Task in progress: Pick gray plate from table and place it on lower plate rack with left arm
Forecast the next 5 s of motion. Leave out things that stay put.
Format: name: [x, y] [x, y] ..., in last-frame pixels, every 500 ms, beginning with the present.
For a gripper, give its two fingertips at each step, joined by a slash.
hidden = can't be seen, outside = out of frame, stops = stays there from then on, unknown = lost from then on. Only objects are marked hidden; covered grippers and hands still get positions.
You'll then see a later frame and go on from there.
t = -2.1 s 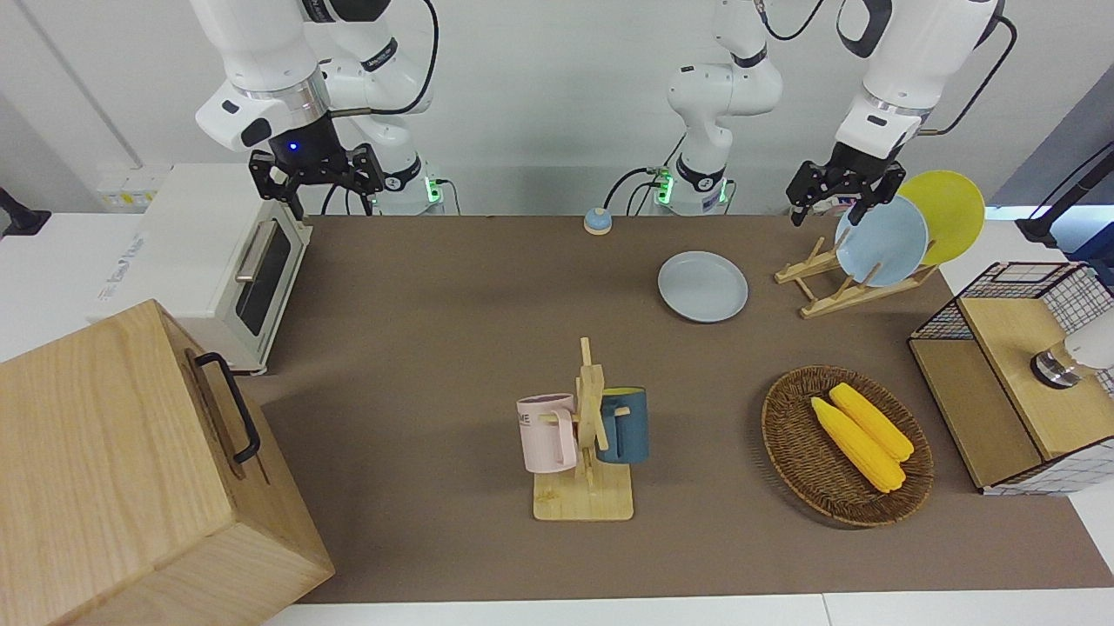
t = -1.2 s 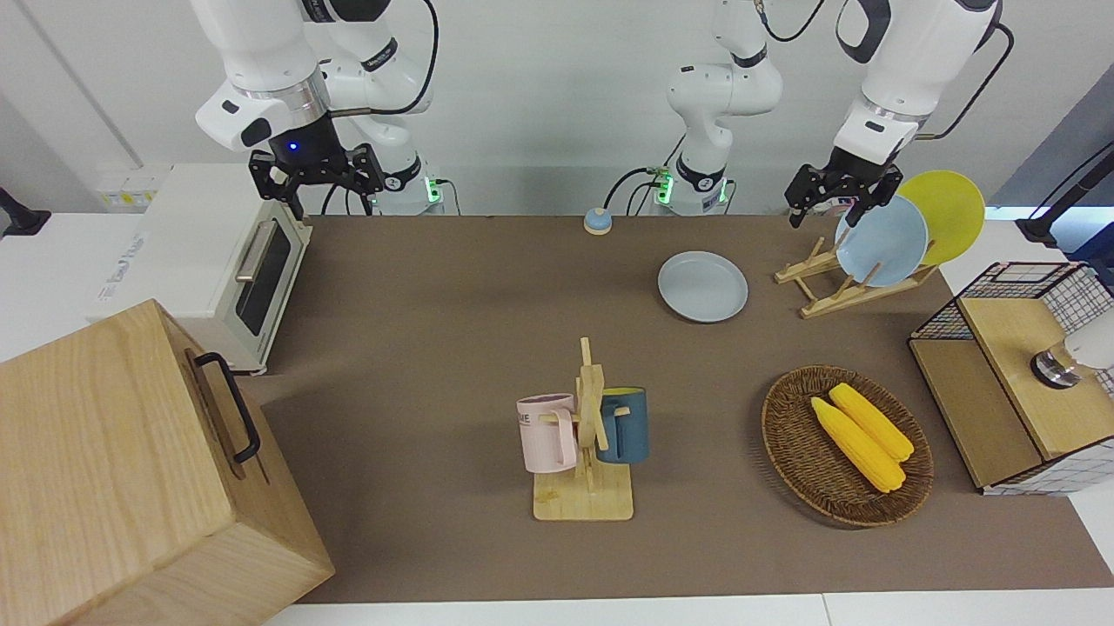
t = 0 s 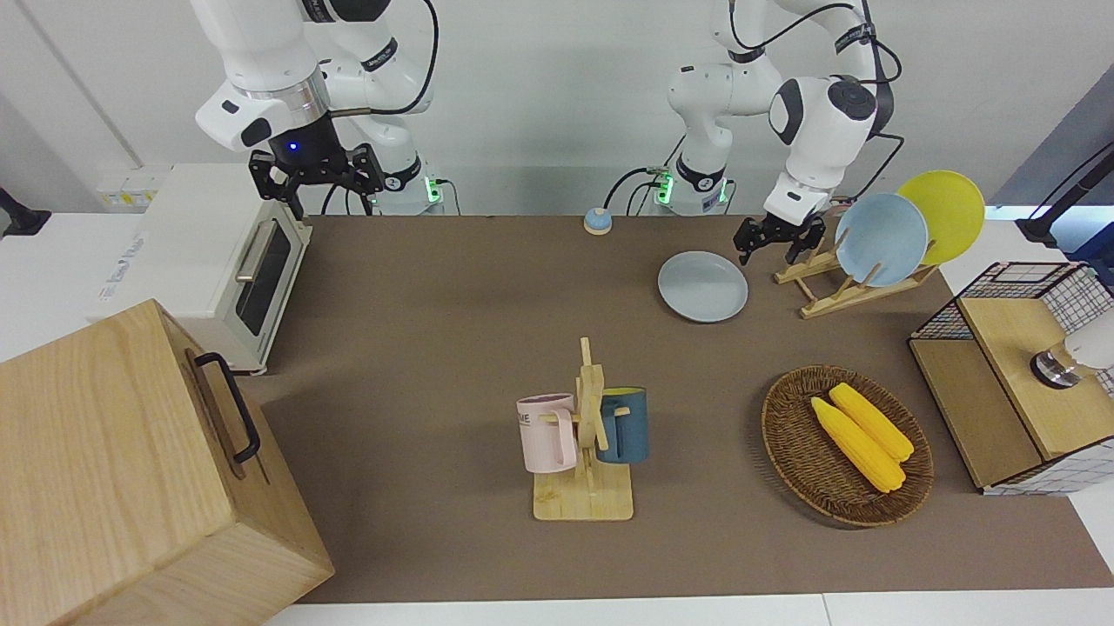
gray plate: [703, 285] [703, 285] [703, 285] [703, 285] [701, 288] [696, 293] [696, 292] [699, 286] [702, 276] [709, 259] [726, 236]
right gripper: [743, 264]/[788, 263] [730, 274]/[774, 274] [721, 285]/[766, 285] [715, 296]/[758, 296] [722, 298]/[749, 297] [733, 299]/[738, 297] [734, 296]/[739, 295] [738, 283]/[744, 283] [745, 268]/[750, 268] [753, 250]/[758, 250] [772, 224]/[778, 224]

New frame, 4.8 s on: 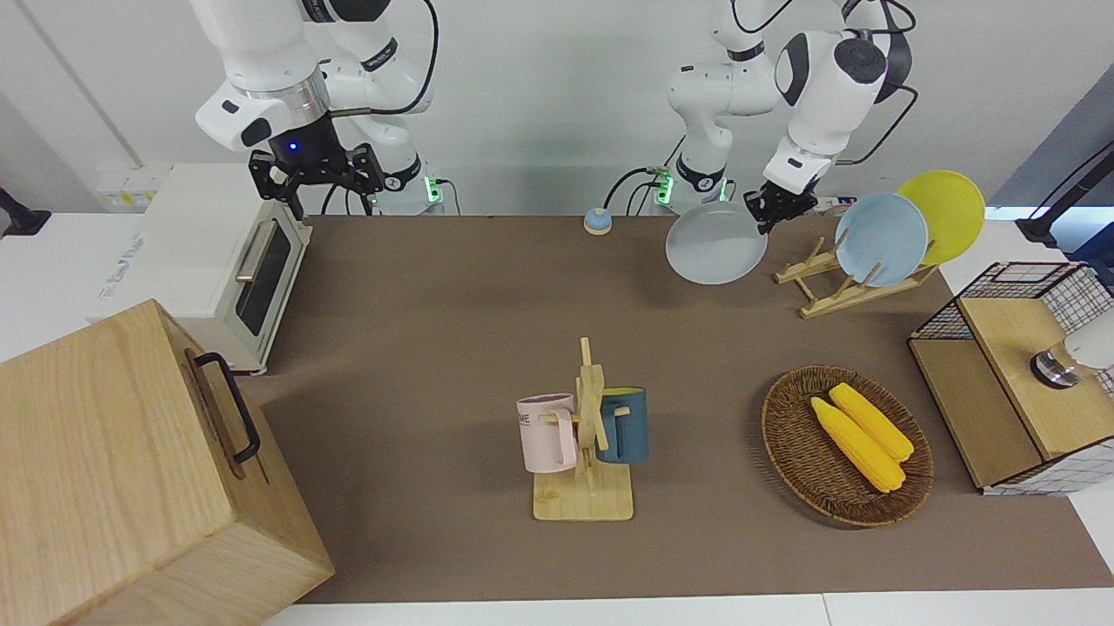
gray plate: [715, 243] [743, 225] [780, 211] [813, 210] [832, 211] [843, 213] [848, 224] [846, 238] [840, 247] [836, 260] [832, 264]
right gripper: [761, 233]/[766, 233] [789, 210]/[795, 210] [826, 190]/[833, 190] [858, 183]/[865, 182] [875, 179]/[882, 177] [881, 177]/[888, 174] [879, 185]/[886, 180] [871, 198]/[878, 193] [861, 207]/[868, 202] [853, 222]/[860, 216] [851, 226]/[858, 220]

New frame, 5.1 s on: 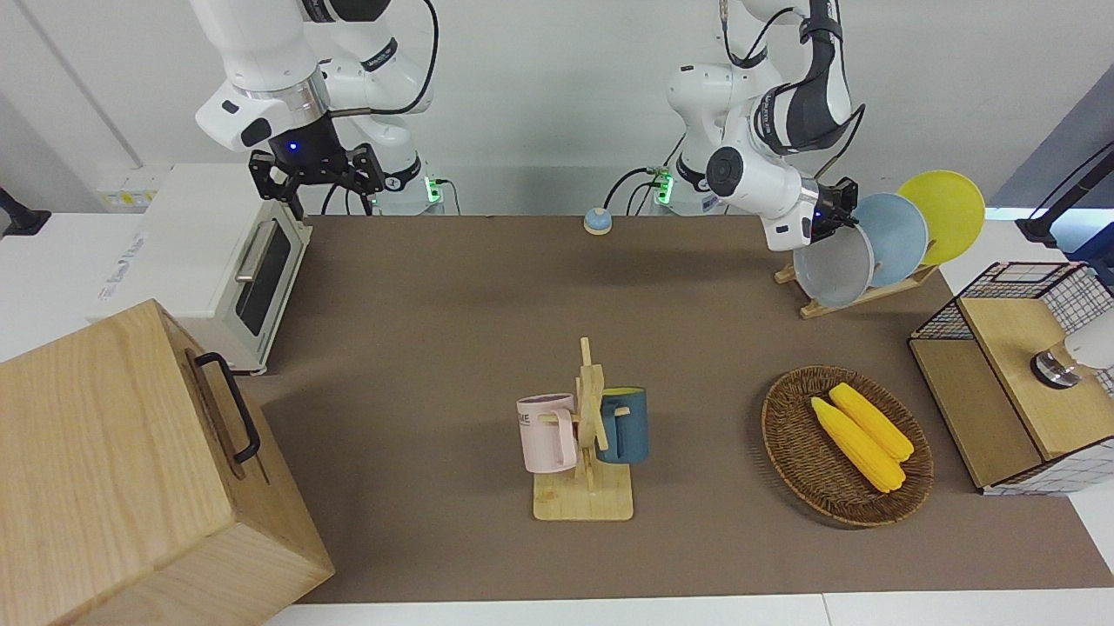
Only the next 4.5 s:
right gripper: [851, 226]/[858, 221] [846, 233]/[860, 220] [841, 241]/[861, 219] [826, 247]/[857, 218] [808, 253]/[852, 217] [791, 243]/[841, 215] [775, 230]/[829, 212] [758, 216]/[817, 209] stops

